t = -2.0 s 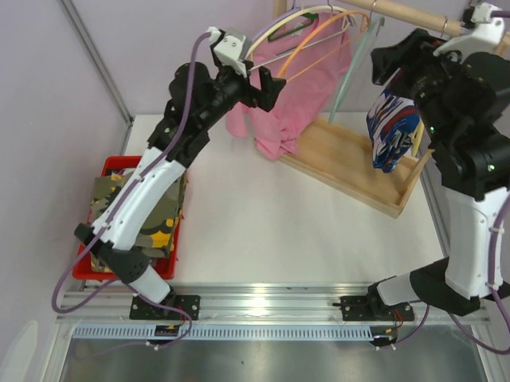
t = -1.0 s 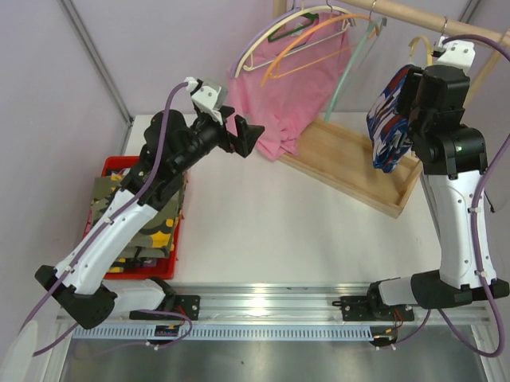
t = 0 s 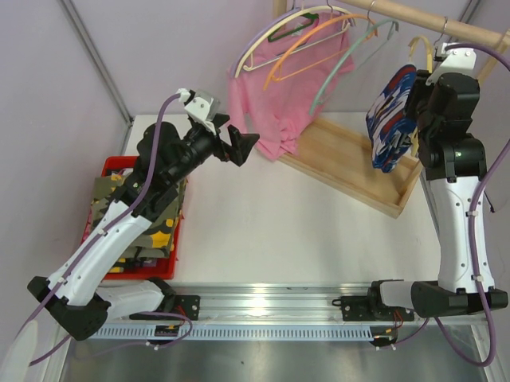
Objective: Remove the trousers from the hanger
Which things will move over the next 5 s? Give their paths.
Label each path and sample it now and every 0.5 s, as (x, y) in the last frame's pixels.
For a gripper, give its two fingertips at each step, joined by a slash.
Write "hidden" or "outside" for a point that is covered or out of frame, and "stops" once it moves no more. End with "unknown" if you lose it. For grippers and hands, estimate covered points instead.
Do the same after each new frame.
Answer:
blue patterned trousers: (392, 119) (391, 117) (391, 123) (390, 127) (383, 151) (364, 178) (344, 204) (329, 209) (318, 195) (306, 195) (288, 206)
yellow hanger: (421, 92) (419, 91) (421, 94) (420, 99) (410, 126) (389, 152) (368, 177) (350, 182) (334, 168) (320, 165) (304, 171)
mint green hanger: (354, 58) (354, 57) (353, 56) (343, 52) (327, 47) (328, 49) stops
robot's left gripper: (230, 117)/(258, 134) (230, 117)/(258, 134) (227, 115)/(255, 132) (214, 113)/(243, 131) (234, 129)/(258, 149) (256, 138)/(280, 156) (268, 146)/(291, 166) (276, 177)/(297, 191) (284, 184)/(298, 181) (307, 171)/(321, 163) (320, 154)/(328, 148)
robot's right gripper: (415, 94)/(430, 96) (419, 97)/(423, 98) (423, 92)/(427, 93) (425, 92)/(429, 92) (427, 131)/(431, 132) (411, 145)/(415, 145) (389, 191)/(392, 190) (360, 216)/(362, 215) (344, 189)/(346, 187) (327, 184)/(329, 182) (325, 189)/(326, 187)

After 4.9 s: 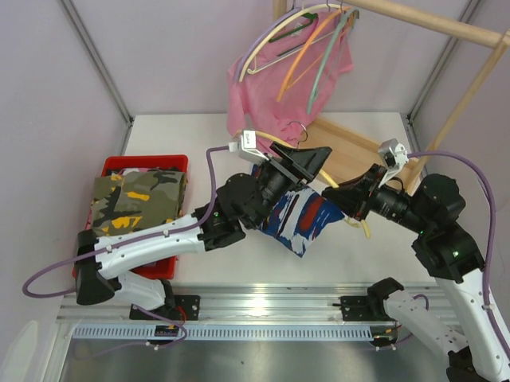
blue patterned trousers: (293, 211) (265, 184) (231, 186) (219, 191) (228, 190) (227, 185) (235, 184) (231, 183) (223, 172) (222, 170) (221, 168)
yellow hanger: (309, 174) (278, 159) (236, 157) (226, 159) (237, 160) (237, 156) (237, 162) (236, 162) (224, 154) (221, 151) (220, 148)
robot's left gripper: (318, 155)/(329, 148) (311, 144)/(311, 144) (258, 150)/(258, 150) (241, 146)/(241, 146) (256, 144)/(256, 144) (253, 135)/(253, 135) (227, 144)/(238, 132) (181, 170)/(202, 172) (215, 192)/(241, 203) (202, 186)/(230, 189) (213, 179)/(240, 184)
robot's right gripper: (324, 190)/(326, 188) (317, 183)/(325, 173) (294, 164)/(304, 149) (249, 180)/(261, 161) (237, 173)/(250, 158) (241, 171)/(245, 167) (243, 173)/(244, 173) (234, 175)/(235, 174) (217, 157)/(219, 156) (214, 151)/(216, 151) (209, 148)/(211, 147)

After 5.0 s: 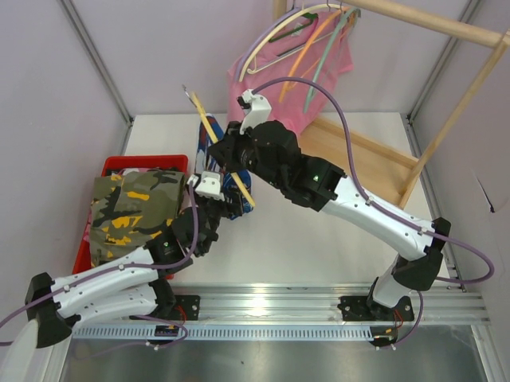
blue patterned trousers: (221, 168) (218, 166) (214, 165) (207, 172) (199, 180) (195, 182) (191, 184) (193, 179) (188, 169) (183, 166) (177, 168)
yellow hanger: (220, 148) (217, 147) (214, 146) (207, 148) (200, 149) (195, 150) (190, 152) (191, 148) (190, 142) (186, 140) (181, 143)
robot's left gripper: (213, 180)/(240, 184) (208, 170)/(230, 170) (216, 166)/(217, 166) (197, 167)/(198, 167) (190, 172)/(191, 172) (182, 165)/(183, 165) (186, 167)/(187, 167) (187, 167)/(188, 167) (183, 157)/(184, 157) (148, 162)/(149, 163) (155, 151)/(156, 151)
robot's right gripper: (210, 148)/(212, 147) (207, 147)/(209, 147) (205, 145)/(207, 144) (206, 145)/(208, 145) (204, 151)/(206, 151) (201, 156)/(203, 156) (200, 154)/(202, 154) (207, 153)/(209, 154) (218, 177)/(220, 177) (205, 156)/(207, 156) (209, 153)/(211, 153)

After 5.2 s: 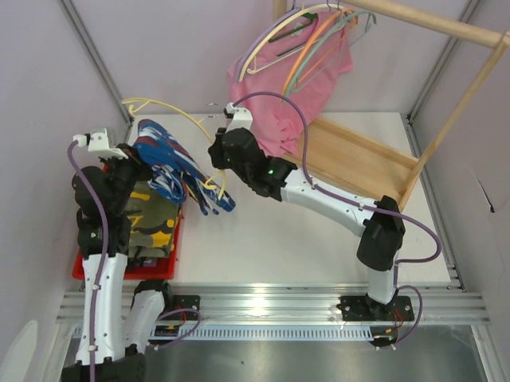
blue patterned trousers: (175, 169) (172, 170) (169, 172) (165, 186) (161, 200) (159, 204) stops
yellow hanger: (179, 143) (176, 143) (172, 143) (162, 160) (152, 177) (148, 182) stops
robot's left gripper: (152, 145)/(153, 145) (149, 136)/(150, 136) (149, 158)/(149, 158) (138, 177)/(139, 176) (121, 218)/(136, 195) (144, 227)/(166, 213) (123, 225)/(144, 204) (136, 222)/(145, 198) (148, 222)/(152, 201) (150, 215)/(154, 192) (150, 216)/(155, 193)
robot's right gripper: (211, 150)/(213, 150) (206, 135)/(208, 135) (204, 139)/(206, 139) (190, 159)/(192, 158) (167, 173)/(169, 172) (165, 175)/(167, 174) (164, 180)/(166, 180) stops

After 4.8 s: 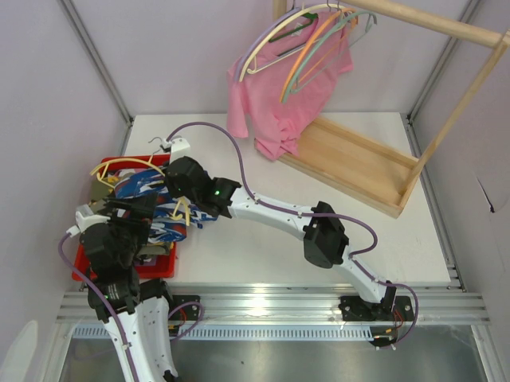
yellow hanger: (145, 185) (145, 185) (147, 184) (159, 181) (169, 176) (173, 169) (160, 169) (156, 171) (155, 172) (158, 176) (164, 185)
robot's left gripper: (150, 216)/(155, 193) (149, 216)/(152, 193) (149, 202)/(149, 201) (143, 199)/(143, 198) (136, 200)/(136, 199) (130, 200)/(130, 198) (130, 204)/(138, 181) (149, 214)/(153, 190) (148, 210)/(147, 186) (141, 186)/(140, 184) (140, 186)/(139, 184)
robot's right gripper: (166, 183)/(168, 182) (166, 183)/(168, 182) (167, 182)/(169, 181) (190, 180)/(193, 179) (206, 180)/(208, 179) (204, 169)/(206, 168) (174, 160)/(176, 159) (169, 165)/(171, 163) (169, 167)/(171, 165) (172, 170)/(174, 169) (189, 185)/(191, 184)

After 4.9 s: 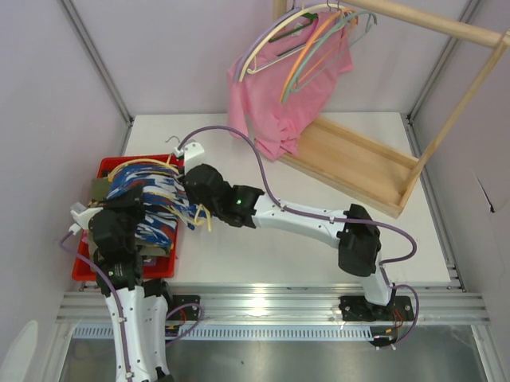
blue patterned trousers: (150, 201) (152, 198) (155, 196) (148, 203) (144, 210) (146, 212) (147, 213) (147, 213) (150, 209) (147, 208) (145, 211)
yellow hanger: (163, 186) (173, 177) (183, 168) (206, 162) (211, 165) (196, 178) (191, 183) (188, 184) (186, 183) (193, 176) (198, 169)
robot's left gripper: (140, 186)/(139, 184) (134, 189)/(133, 188) (134, 193)/(134, 191) (125, 197)/(125, 195) (121, 199)/(120, 195) (123, 220)/(118, 194) (142, 226)/(145, 200) (155, 225)/(160, 202) (170, 217)/(176, 200) (165, 210)/(165, 209) (153, 214)/(154, 213)
robot's right gripper: (186, 183)/(188, 182) (209, 181)/(210, 181) (218, 175)/(220, 174) (240, 169)/(242, 169) (242, 168)/(244, 168) (229, 181)/(231, 180) (226, 184)/(227, 183) (220, 186)/(222, 185) (218, 185)/(220, 184) (225, 180)/(227, 179) (232, 167)/(234, 166)

